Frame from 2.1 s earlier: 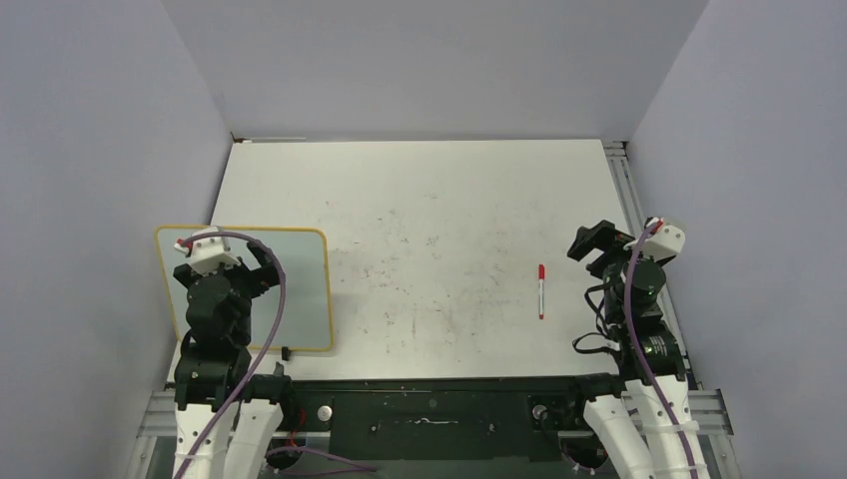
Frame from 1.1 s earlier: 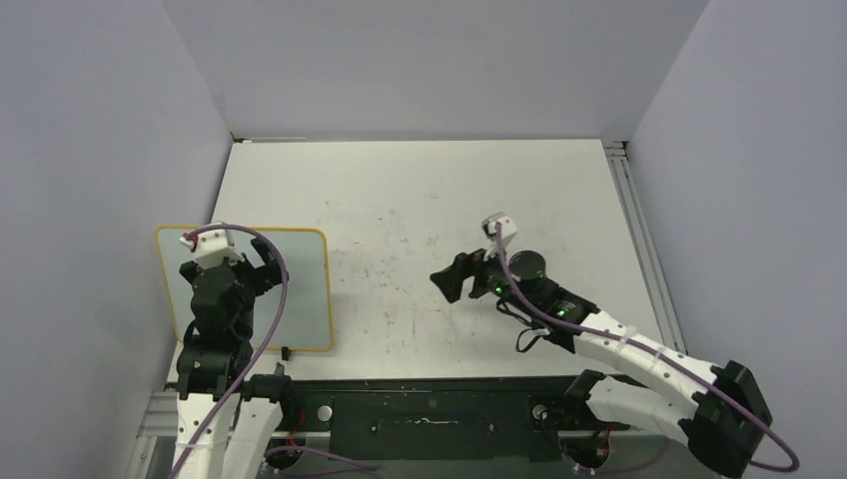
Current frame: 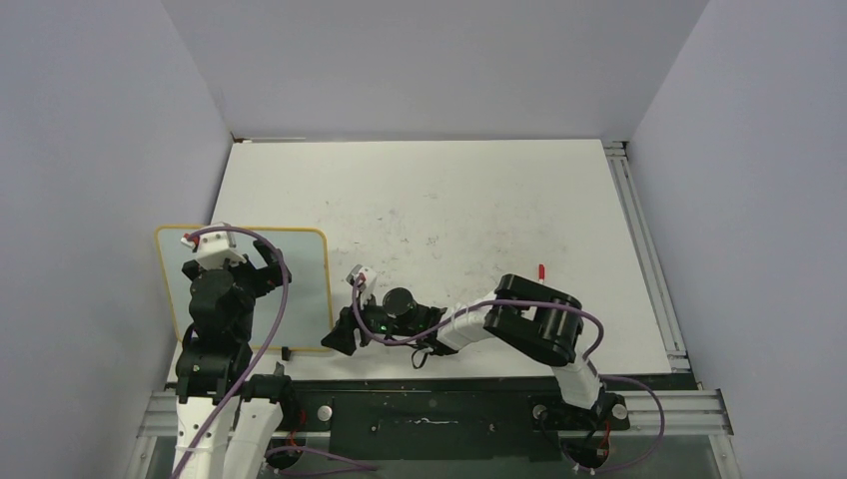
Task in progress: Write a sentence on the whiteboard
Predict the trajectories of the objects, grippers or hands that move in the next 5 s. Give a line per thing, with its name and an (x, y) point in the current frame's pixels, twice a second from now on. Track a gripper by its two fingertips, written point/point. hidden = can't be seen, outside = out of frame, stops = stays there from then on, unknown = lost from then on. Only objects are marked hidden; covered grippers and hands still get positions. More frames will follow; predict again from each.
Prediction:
yellow-framed whiteboard: (247, 288) (247, 290) (260, 291) (274, 291) (287, 290) stops
robot's left gripper: (233, 263)/(278, 249) (233, 262)/(279, 249) (246, 260)/(291, 250) (274, 263)/(317, 261) (295, 273)/(335, 270) (297, 304)/(331, 296) (314, 340)/(347, 334) (312, 360)/(337, 351) (313, 362)/(336, 351) (312, 370)/(332, 359) (316, 364)/(336, 355)
robot's right gripper: (322, 341)/(335, 325) (319, 340)/(321, 337) (336, 338)/(337, 336) (362, 331)/(363, 328) (369, 338)/(370, 336) (369, 343)/(376, 332) (384, 325)/(401, 305) (405, 313)/(425, 291) (416, 305)/(435, 282) (419, 302)/(440, 280) (422, 300)/(442, 278)

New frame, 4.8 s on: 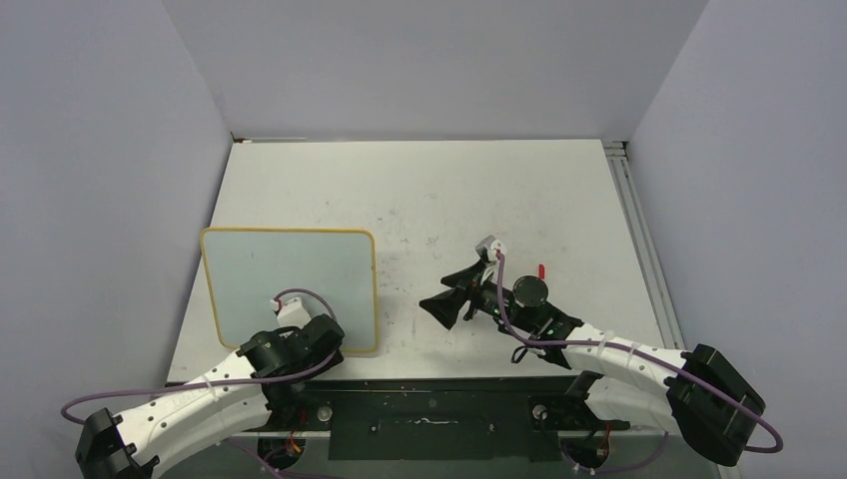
yellow-framed whiteboard: (292, 290) (292, 286) (291, 284) (291, 283) (298, 278) (305, 272) (316, 265) (353, 252) (379, 243) stops
robot's left gripper: (316, 365)/(336, 355) (319, 359)/(335, 353) (326, 352)/(340, 348) (326, 349)/(335, 346) (328, 346)/(334, 345) (337, 340)/(344, 339) (362, 327)/(368, 326) (395, 313)/(401, 313) (418, 302)/(424, 302) (418, 303)/(429, 304) (423, 309)/(437, 310)
robot's right gripper: (421, 301)/(441, 279) (424, 300)/(445, 279) (424, 300)/(445, 278) (425, 299)/(447, 278) (426, 298)/(448, 277) (432, 294)/(456, 274) (442, 290)/(468, 272) (454, 286)/(483, 270) (479, 276)/(514, 268) (490, 276)/(528, 272) (493, 276)/(531, 273)

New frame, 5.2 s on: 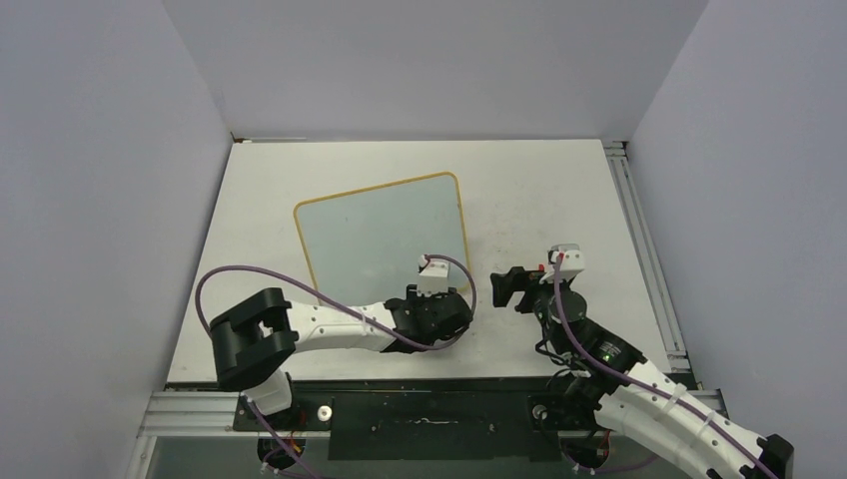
white marker pen: hidden hidden hidden (541, 291) (541, 291) (537, 291) (519, 293) (484, 321) (457, 369) (452, 392) (449, 391)
red marker cap: (541, 271) hidden hidden (541, 271) hidden hidden hidden (476, 297) (439, 349) (431, 376) (425, 375)
robot's left gripper: (426, 313)/(446, 315) (414, 292)/(452, 300) (366, 232)/(403, 240) (325, 235)/(367, 246) (323, 234)/(364, 245) (323, 235)/(364, 246) (340, 241)/(377, 261) (409, 295)/(424, 338) (419, 342)/(421, 389) (420, 358)/(419, 388) (421, 364)/(420, 385)
robot's right gripper: (493, 275)/(532, 273) (497, 267)/(538, 267) (524, 259)/(559, 267) (526, 285)/(554, 294) (528, 299)/(548, 304) (530, 300)/(537, 302) (515, 298)/(519, 298) (484, 336)/(488, 336) (458, 385)/(461, 383) (456, 399)/(459, 397) (452, 399)/(455, 398)

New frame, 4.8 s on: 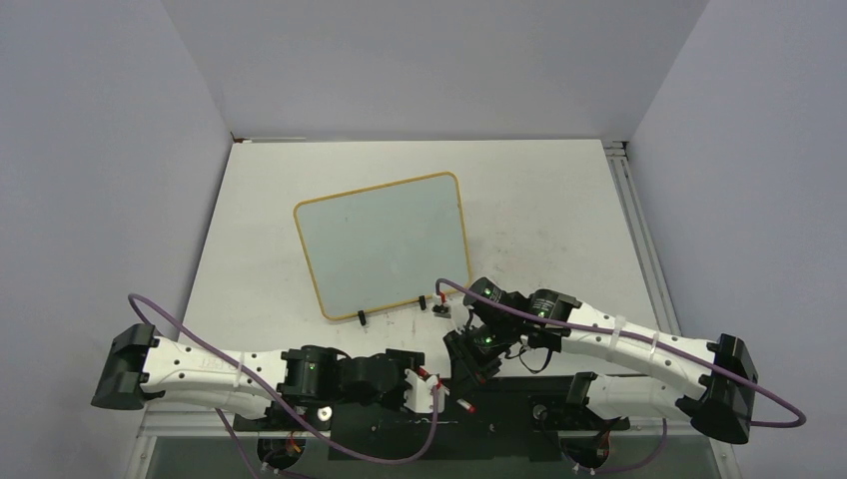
white marker pen: (449, 390) (449, 392) (451, 376) (447, 358) (445, 356) (445, 354) (445, 353) (445, 352) (447, 352) (450, 352) (454, 348)
robot's left gripper: (420, 362)/(418, 387) (424, 371)/(423, 384) (420, 376)/(420, 382) (421, 357)/(421, 363) (422, 366)/(422, 371) (422, 364)/(422, 369) (422, 366)/(422, 371) (423, 363)/(423, 369) (423, 364)/(423, 370) (433, 357)/(433, 362) (442, 346)/(443, 352)
robot's right gripper: (453, 399)/(456, 397) (452, 401)/(455, 399) (446, 391)/(461, 382) (455, 358)/(477, 341) (445, 361)/(459, 351) (444, 368)/(456, 360) (442, 365)/(451, 359) (442, 368)/(450, 363) (443, 367)/(446, 365) (453, 359)/(456, 356) (462, 350)/(465, 346)

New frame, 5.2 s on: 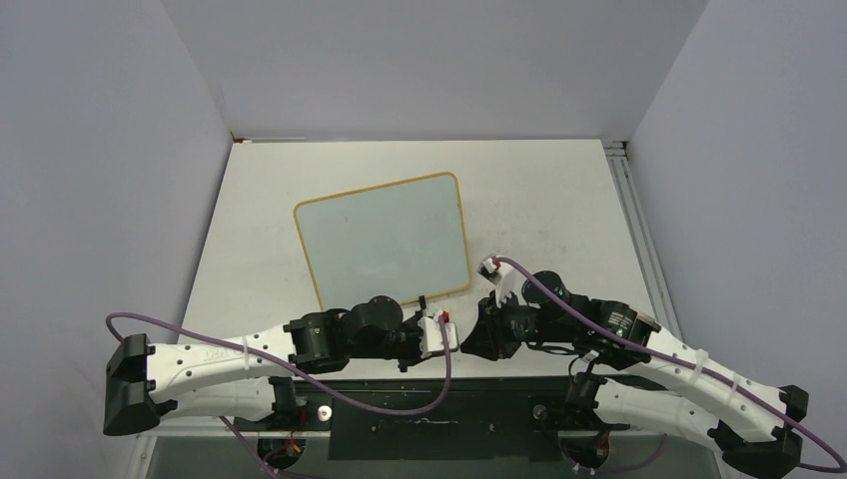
white marker pen: (455, 347) (459, 342) (462, 339) (466, 336) (481, 334) (492, 327) (510, 301) (533, 271) (539, 269) stops
robot's left gripper: (444, 345)/(444, 350) (448, 340)/(449, 346) (451, 337)/(451, 343) (455, 333)/(456, 339) (418, 343)/(419, 348) (416, 339)/(418, 345) (431, 344)/(433, 349) (450, 343)/(453, 347) (455, 344)/(459, 349) (455, 337)/(467, 352) (455, 307)/(474, 329)
robot's right gripper: (463, 348)/(466, 345) (467, 344)/(471, 340) (470, 342)/(474, 338) (475, 339)/(479, 335) (492, 337)/(495, 333) (494, 337)/(498, 333) (492, 311)/(497, 308) (525, 268)/(531, 269) (532, 263)/(538, 263) stops

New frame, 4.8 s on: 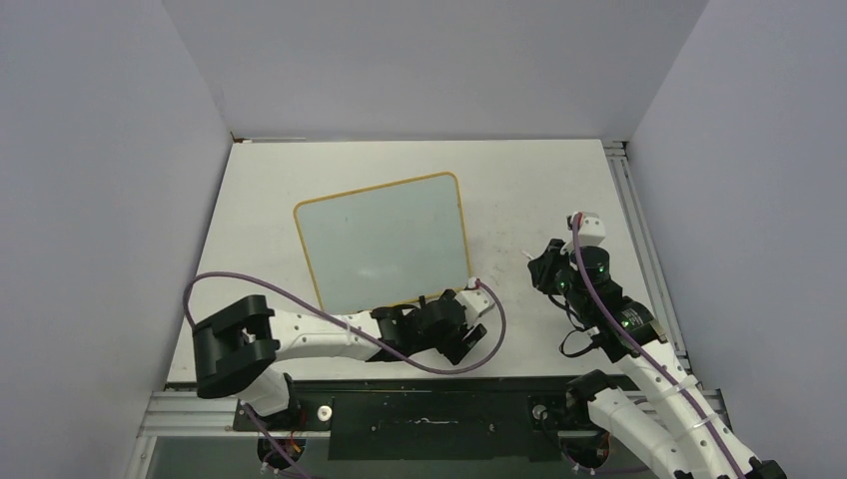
white marker pen: (543, 267) (526, 256) (472, 255) (408, 266) (370, 252) (357, 248) (353, 243) (351, 240) (349, 239) (345, 241) (339, 247)
robot's left gripper: (455, 323)/(471, 344) (409, 274)/(432, 293) (334, 234)/(361, 244) (282, 220)/(310, 219) (283, 216)/(305, 213) (289, 216)/(306, 211) (295, 215)/(307, 211) stops
robot's right gripper: (531, 264)/(537, 264) (522, 258)/(528, 258) (471, 260)/(475, 258) (404, 274)/(408, 271) (368, 255)/(372, 252) (352, 253)/(356, 250) (348, 246)/(352, 244) (346, 241)/(351, 239) (347, 241)/(352, 239) (344, 241)/(348, 238) (336, 247)/(341, 245)

